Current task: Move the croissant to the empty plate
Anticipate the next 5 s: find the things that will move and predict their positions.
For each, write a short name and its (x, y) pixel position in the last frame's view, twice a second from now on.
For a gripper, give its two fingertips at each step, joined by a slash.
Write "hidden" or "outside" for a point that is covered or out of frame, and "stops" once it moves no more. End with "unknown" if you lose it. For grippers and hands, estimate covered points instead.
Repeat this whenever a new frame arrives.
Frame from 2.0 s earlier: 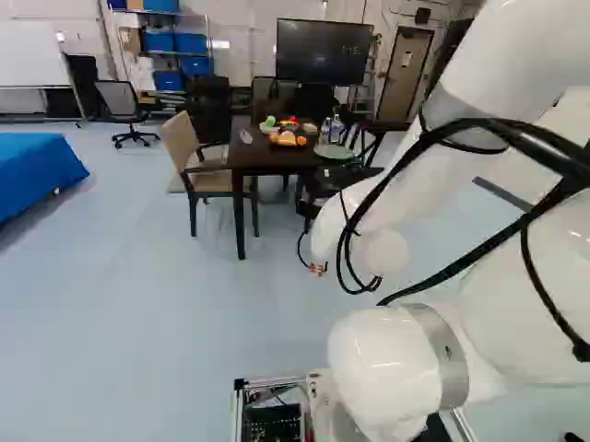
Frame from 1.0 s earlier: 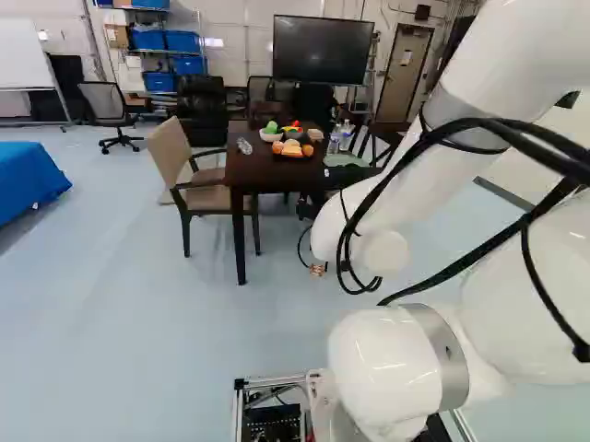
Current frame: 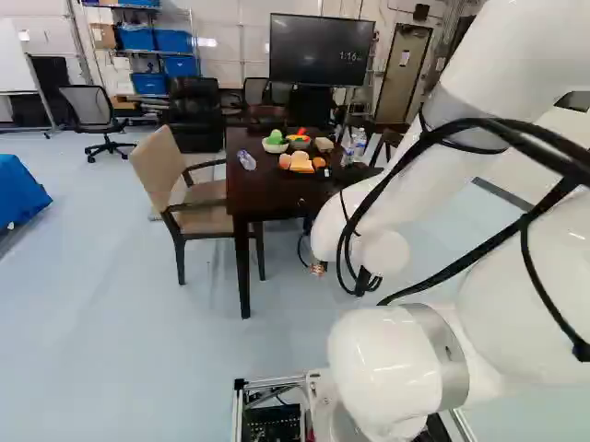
golden-brown croissant: (319, 164) (314, 169) (299, 174) (295, 180) (298, 185) stops
robot's right gripper: (305, 203)/(344, 202) (305, 203)/(344, 202) (305, 203)/(344, 202) (305, 203)/(344, 202) (305, 203)/(344, 202) (305, 203)/(344, 202) (304, 200)/(344, 199) (303, 183)/(341, 183) (299, 176)/(336, 176) (297, 176)/(332, 175) (296, 177)/(331, 175)

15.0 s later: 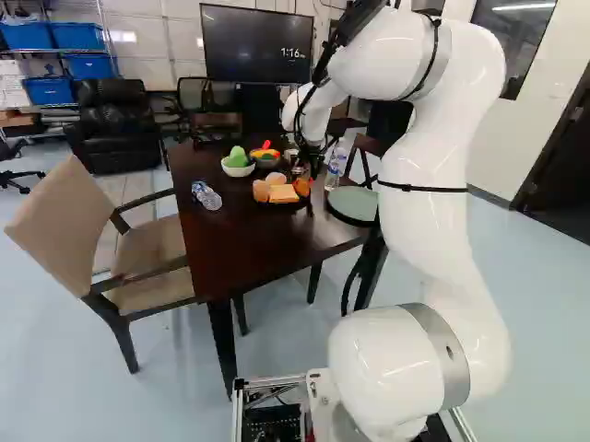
golden-brown croissant: (301, 187) (301, 187) (301, 187) (301, 187) (302, 186) (303, 181) (303, 173) (306, 168) (314, 169) (325, 174) (340, 179)
robot's right gripper: (295, 186)/(312, 184) (295, 186)/(311, 184) (296, 186)/(310, 185) (296, 186)/(310, 185) (297, 186)/(310, 185) (297, 180)/(310, 179) (298, 172)/(311, 171) (299, 164)/(313, 163) (307, 167)/(321, 166) (319, 172)/(334, 171) (332, 176)/(347, 176)

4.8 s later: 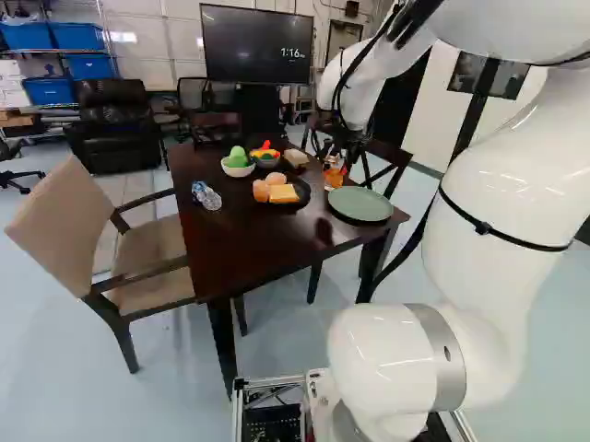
golden-brown croissant: (334, 178) (349, 180) (362, 183) (369, 186) (367, 193) (365, 199) (361, 205) stops
robot's right gripper: (326, 175)/(342, 174) (341, 178)/(357, 179) (356, 179)/(372, 181) (363, 181)/(379, 183) (360, 190)/(376, 192) (358, 196)/(374, 197) (352, 193)/(383, 196) (351, 186)/(388, 190) (345, 181)/(383, 184) (332, 182)/(370, 183) (318, 183)/(355, 182)

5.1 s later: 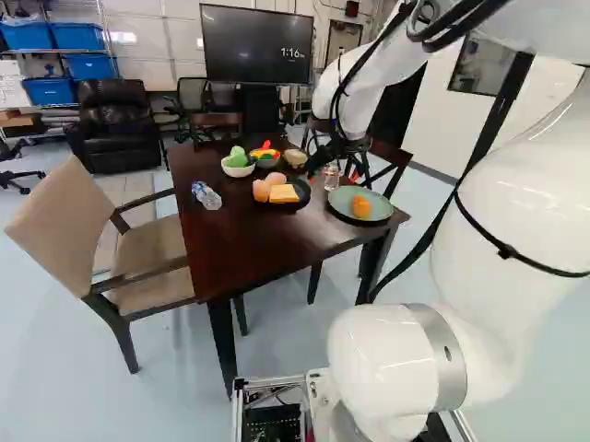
robot's right gripper: (315, 183)/(352, 182) (300, 184)/(338, 181) (286, 185)/(323, 180) (272, 188)/(309, 182) (272, 189)/(310, 182) (273, 190)/(311, 184) (276, 192)/(313, 187) (281, 195)/(318, 191) (288, 197)/(325, 195) (295, 200)/(333, 198) (300, 201)/(339, 200)

